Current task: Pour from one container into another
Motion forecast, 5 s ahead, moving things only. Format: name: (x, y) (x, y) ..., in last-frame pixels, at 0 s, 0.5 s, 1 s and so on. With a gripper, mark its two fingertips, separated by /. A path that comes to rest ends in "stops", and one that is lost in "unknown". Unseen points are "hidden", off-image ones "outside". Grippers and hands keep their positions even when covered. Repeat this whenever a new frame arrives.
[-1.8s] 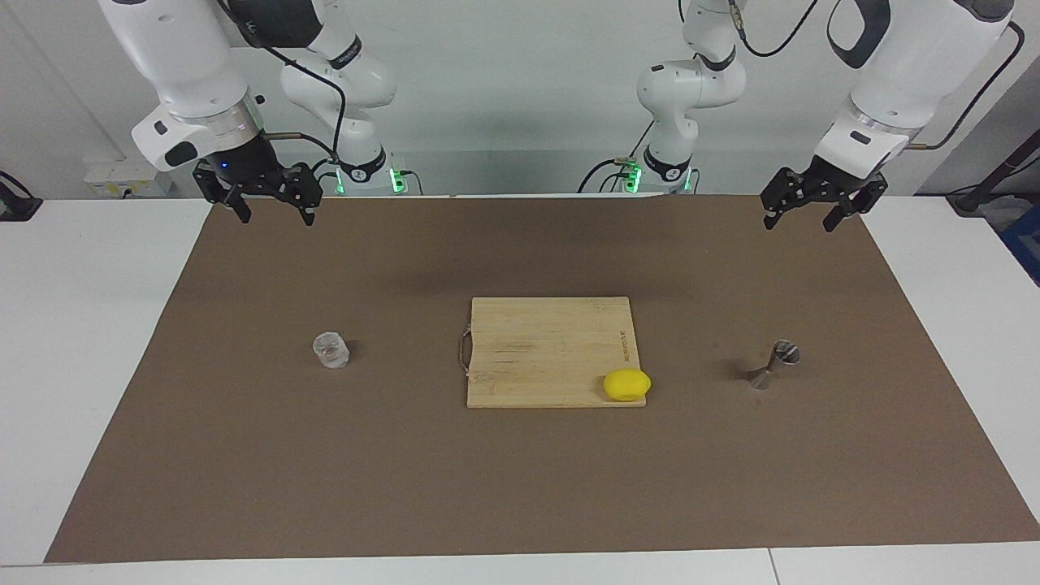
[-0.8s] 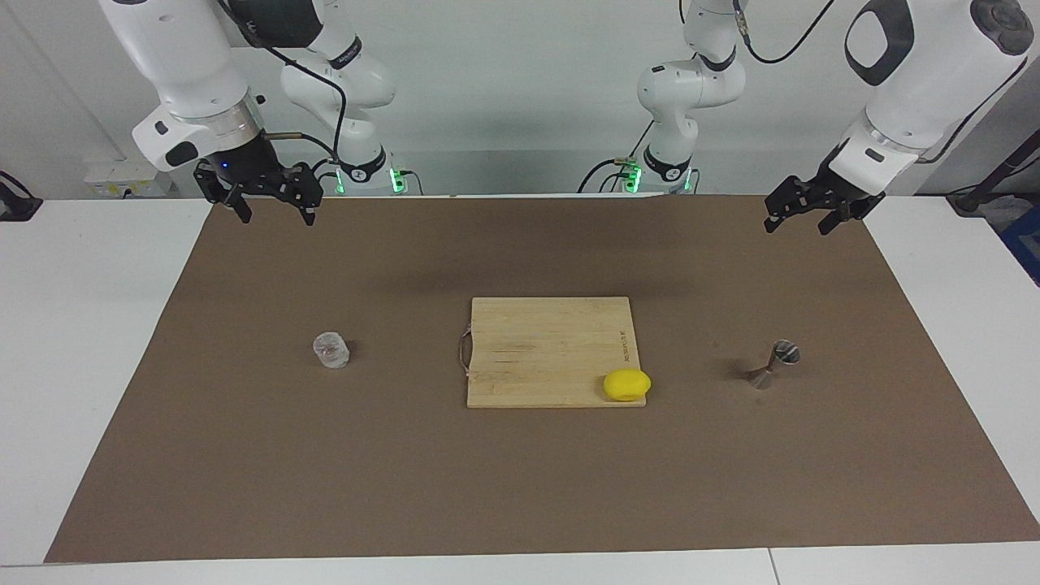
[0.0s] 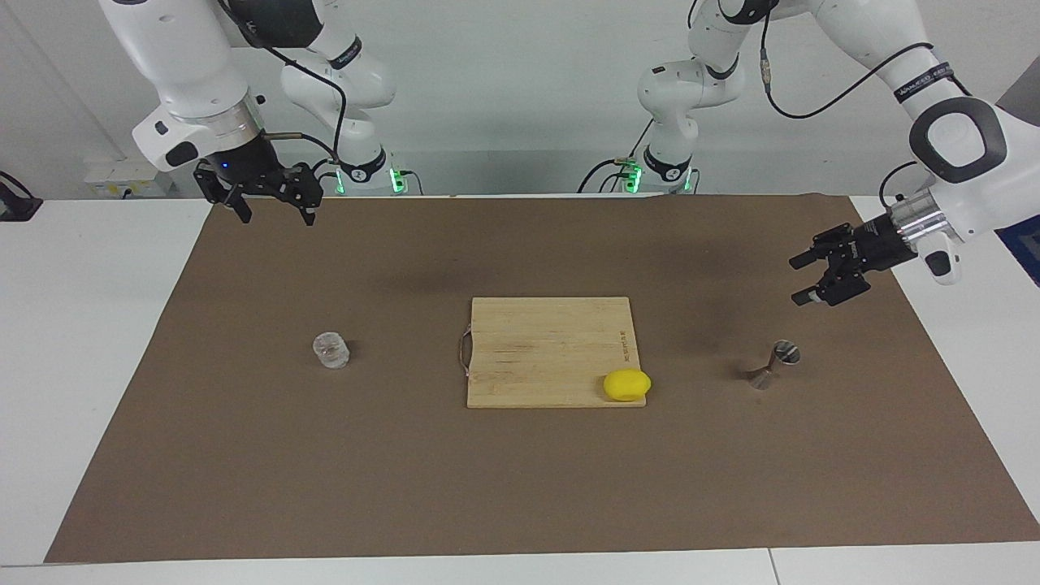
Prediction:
metal jigger: (774, 364) (774, 364) (774, 364) (774, 364) (774, 364) (774, 364) (773, 364) (771, 364) (766, 358) (710, 338) (607, 329)
robot's left gripper: (798, 300)/(794, 267) (841, 349)/(807, 307) (845, 371)/(805, 333) (831, 369)/(793, 332) (816, 367)/(779, 329) (804, 369)/(769, 331) (797, 366)/(770, 337) (793, 363)/(773, 342) (792, 356)/(773, 335) (735, 326)/(718, 300) (616, 326)/(602, 300)

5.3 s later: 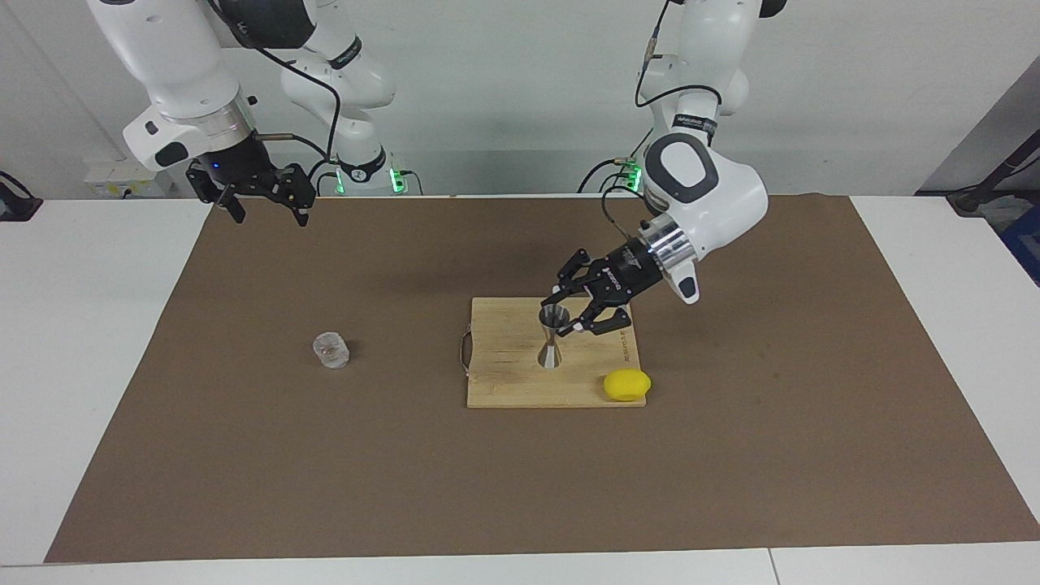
metal jigger: (551, 336) (516, 347) (507, 353) stops
robot's left gripper: (562, 334)/(548, 310) (519, 349)/(506, 327) (511, 353)/(499, 331) (511, 356)/(499, 334) (518, 363)/(500, 329) (517, 344)/(498, 300) (581, 328)/(568, 286) (691, 335)/(681, 300) (762, 331)/(772, 302) (758, 294)/(802, 283) (767, 238)/(819, 235)
robot's right gripper: (243, 218)/(301, 222) (244, 218)/(302, 221) (244, 218)/(301, 224) (250, 223)/(294, 245) (258, 246)/(275, 283) (262, 296)/(261, 337) (285, 329)/(273, 370) (306, 333)/(293, 373) (318, 338)/(307, 378) (332, 336)/(323, 376) (335, 338)/(326, 376)

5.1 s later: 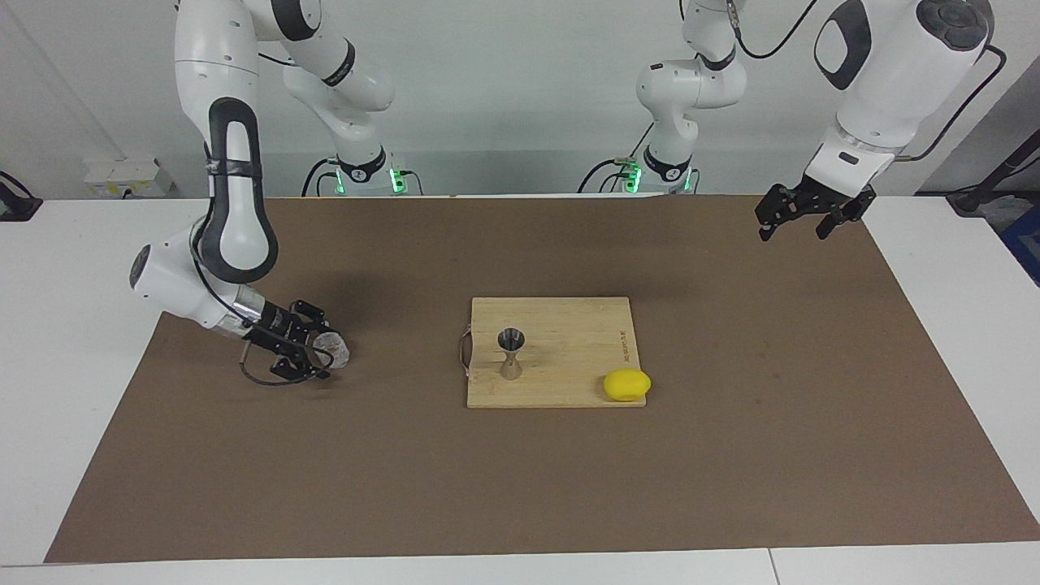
small clear glass: (331, 349) (333, 358) (339, 358) (377, 354) (420, 342) (433, 334) (442, 335) (465, 343) stops
robot's right gripper: (336, 339)/(327, 376) (341, 351)/(334, 372) (340, 352)/(332, 374) (386, 348)/(381, 370) (429, 335)/(431, 356) (425, 322)/(433, 343) (442, 328)/(450, 350) (466, 336)/(475, 359) (473, 329)/(484, 352) stops

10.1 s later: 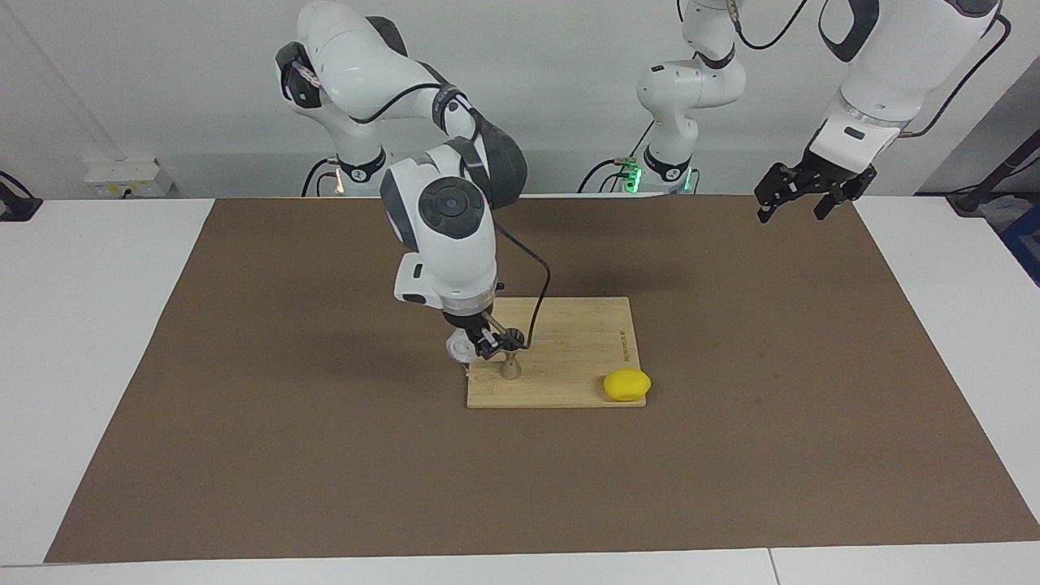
small clear glass: (463, 345) (430, 360) (382, 355) (344, 343) (323, 336) (314, 340) stops
robot's left gripper: (766, 217)/(818, 214) (766, 217)/(818, 214) (766, 217)/(818, 214) (766, 217)/(818, 214) (763, 217)/(815, 214) (762, 217)/(815, 214) (762, 217)/(815, 214) (760, 217)/(813, 214) (761, 223)/(814, 220) (716, 233)/(766, 228) (704, 233)/(758, 231)
robot's right gripper: (464, 332)/(481, 352) (431, 348)/(444, 370) (381, 355)/(393, 375) (338, 333)/(351, 351) (320, 326)/(332, 341) (314, 332)/(325, 346) (311, 332)/(322, 347) (297, 322)/(318, 349) (267, 329)/(289, 357) (269, 325)/(305, 348) (275, 303)/(322, 320)

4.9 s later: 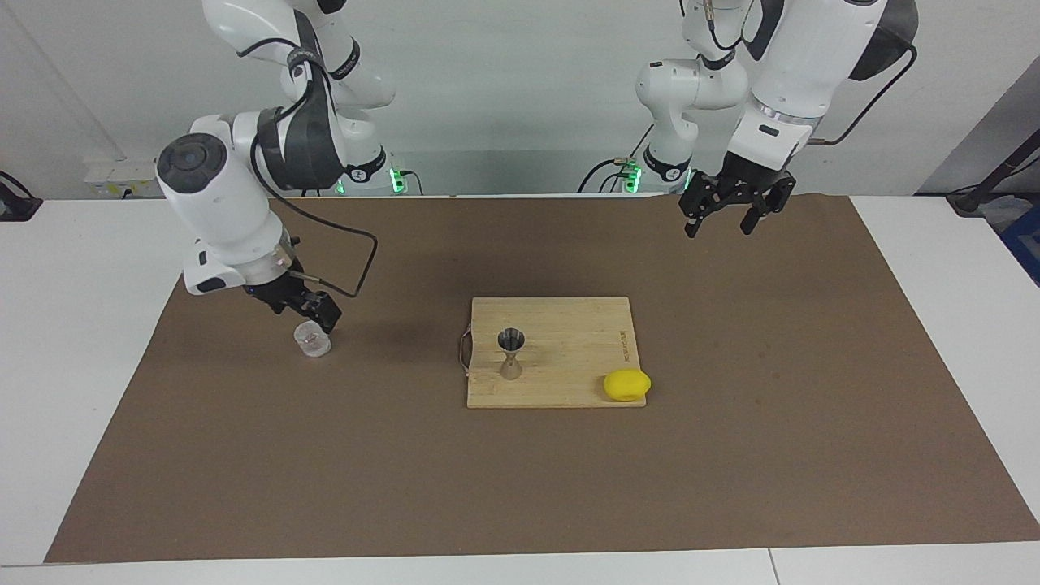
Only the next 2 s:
robot's left gripper: (694, 233)/(746, 229) (750, 228)/(808, 231) (764, 227)/(821, 230) (763, 223)/(819, 225) (758, 221)/(814, 223)
robot's right gripper: (282, 310)/(327, 329) (241, 256)/(297, 264) (237, 233)/(296, 238) (245, 230)/(303, 235) (248, 230)/(305, 235)

